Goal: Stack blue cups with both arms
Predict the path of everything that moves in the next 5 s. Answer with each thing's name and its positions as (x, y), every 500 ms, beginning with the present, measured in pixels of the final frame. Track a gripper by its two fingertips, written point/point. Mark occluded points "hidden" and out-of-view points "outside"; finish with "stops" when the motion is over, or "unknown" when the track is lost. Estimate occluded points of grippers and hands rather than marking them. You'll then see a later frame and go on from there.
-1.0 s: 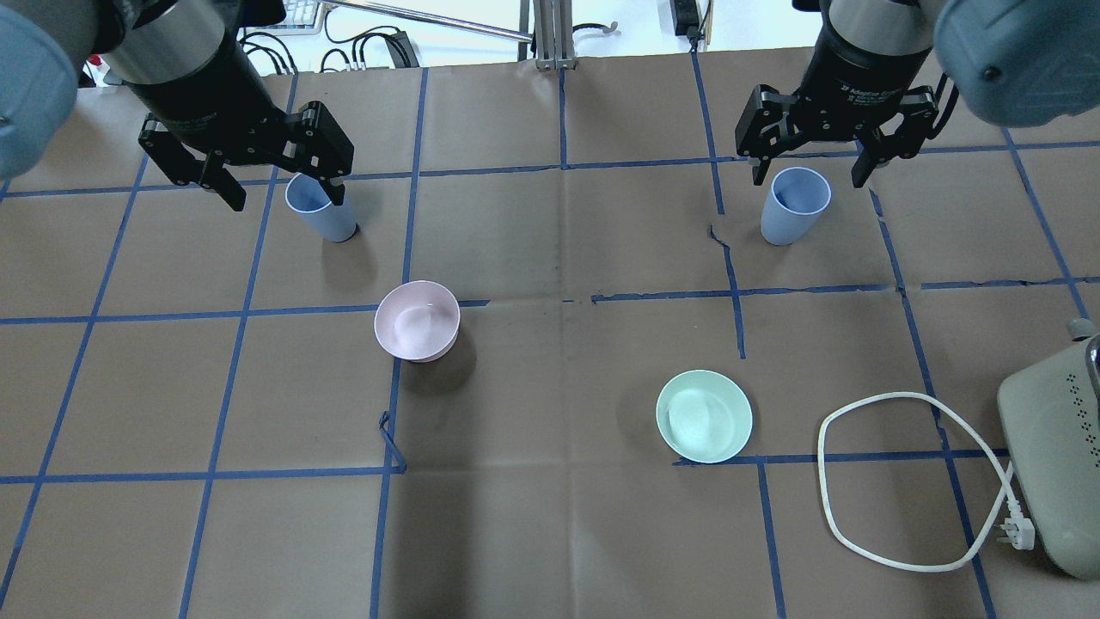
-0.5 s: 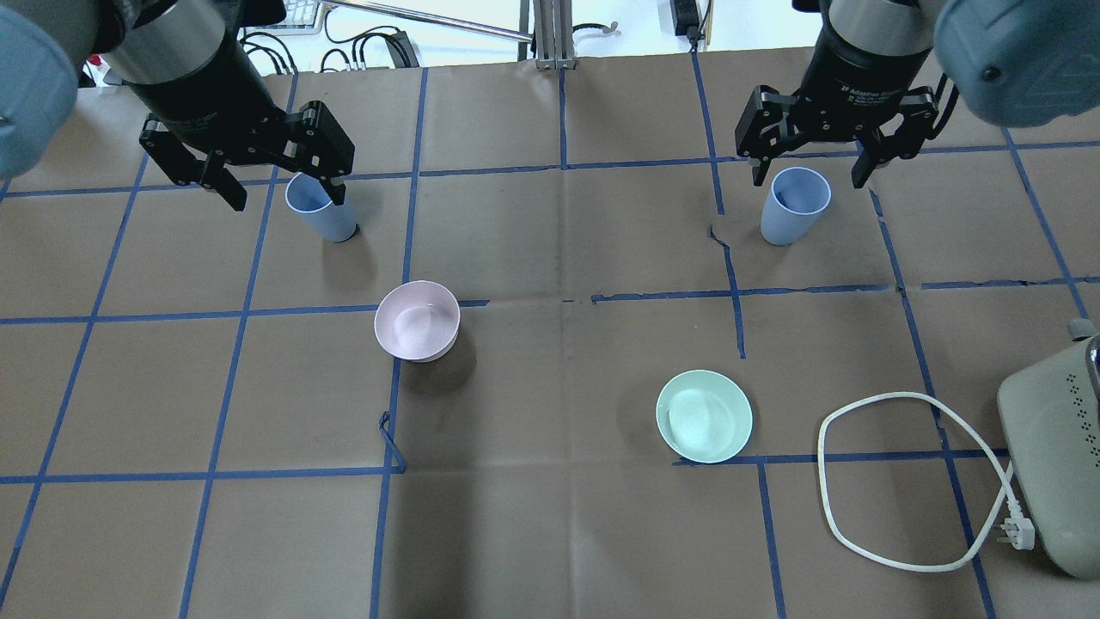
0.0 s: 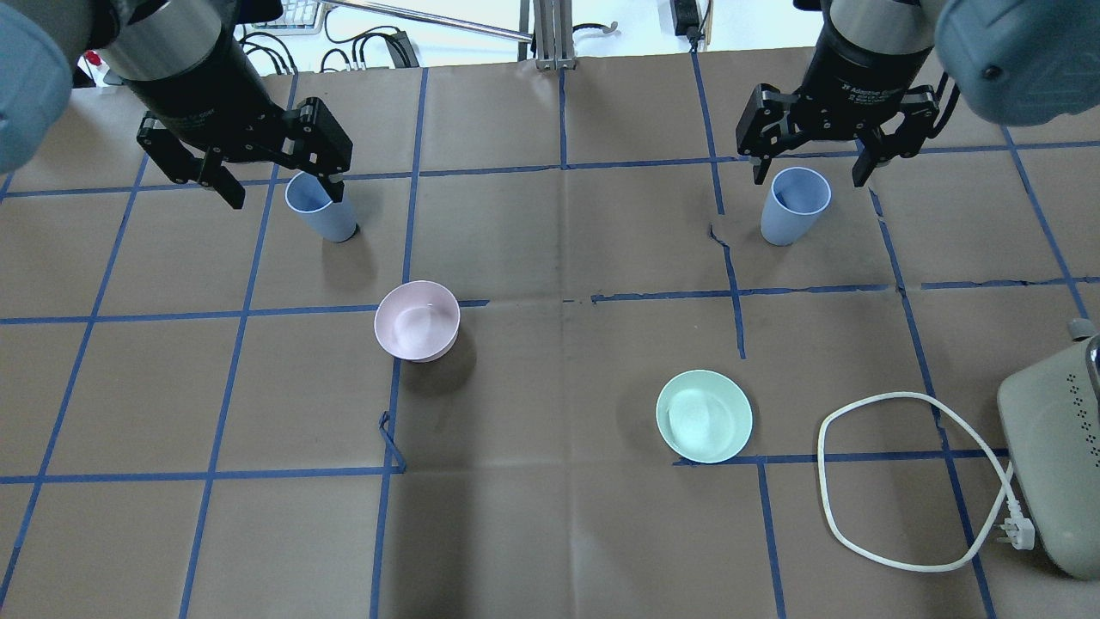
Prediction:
blue cup: (321, 206) (321, 206) (321, 206) (321, 206) (321, 206) (334, 201) (359, 190) (475, 191) hidden hidden hidden
blue cup: (794, 205) (794, 205) (794, 205) (794, 205) (794, 205) (794, 205) (794, 205) (806, 198) (833, 179) (861, 156) (808, 138)
robot's left gripper: (247, 200)/(337, 194) (260, 180)/(345, 176) (310, 146)/(378, 147) (306, 166)/(367, 164) (319, 183)/(368, 181) (342, 193)/(359, 192) (368, 180)/(371, 180) (494, 176)/(497, 175) (576, 194)/(581, 194) (559, 200)/(599, 198) (512, 181)/(577, 177)
robot's right gripper: (762, 176)/(852, 179) (812, 124)/(897, 123) (846, 96)/(921, 88) (837, 143)/(904, 137) (820, 177)/(882, 172) (809, 194)/(869, 189) (816, 198)/(855, 195) (838, 189)/(840, 189) (867, 160)/(870, 160) (909, 138)/(913, 138) (904, 134)/(908, 134)

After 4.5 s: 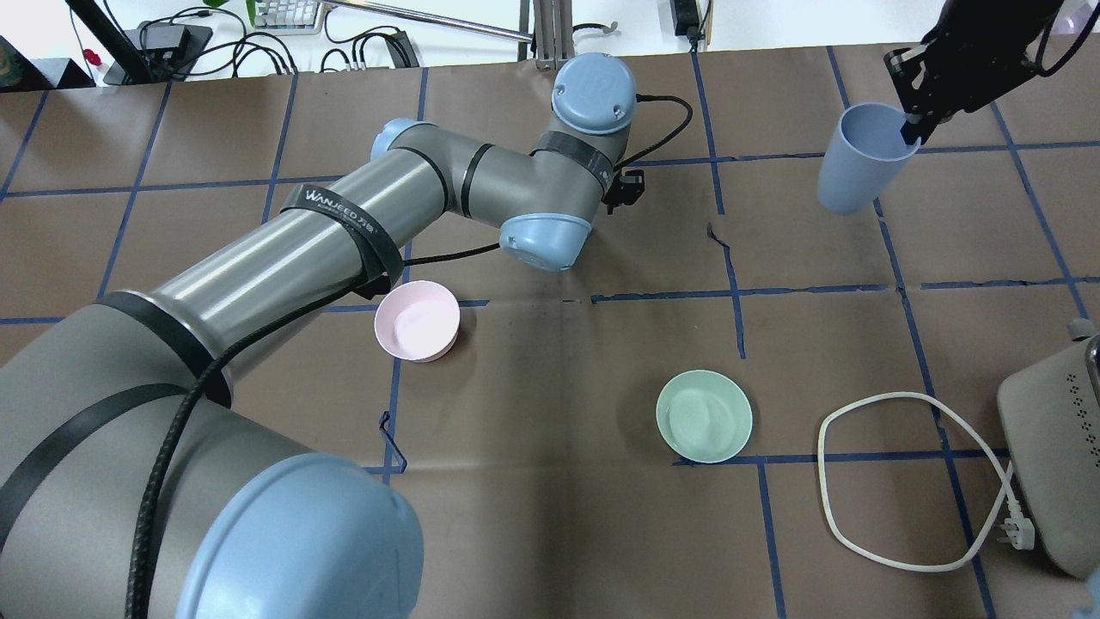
blue cup: (863, 156) (810, 138) (758, 120) (705, 102) (627, 107) (590, 120) (580, 148) (571, 160) (574, 180) stops
robot's left gripper: (560, 200)/(599, 198) (514, 181)/(579, 177) (428, 158)/(502, 152) (305, 140)/(392, 134) (248, 190)/(340, 185) (245, 213)/(336, 211) stops
robot's right gripper: (909, 138)/(913, 138) (905, 134)/(909, 134) (855, 101)/(859, 101) (748, 83)/(752, 83) (640, 99)/(644, 100) (616, 121)/(619, 122) (610, 137)/(613, 138) (599, 154)/(602, 154) (587, 154)/(614, 158) (603, 96)/(677, 108) (721, 118)/(810, 126)

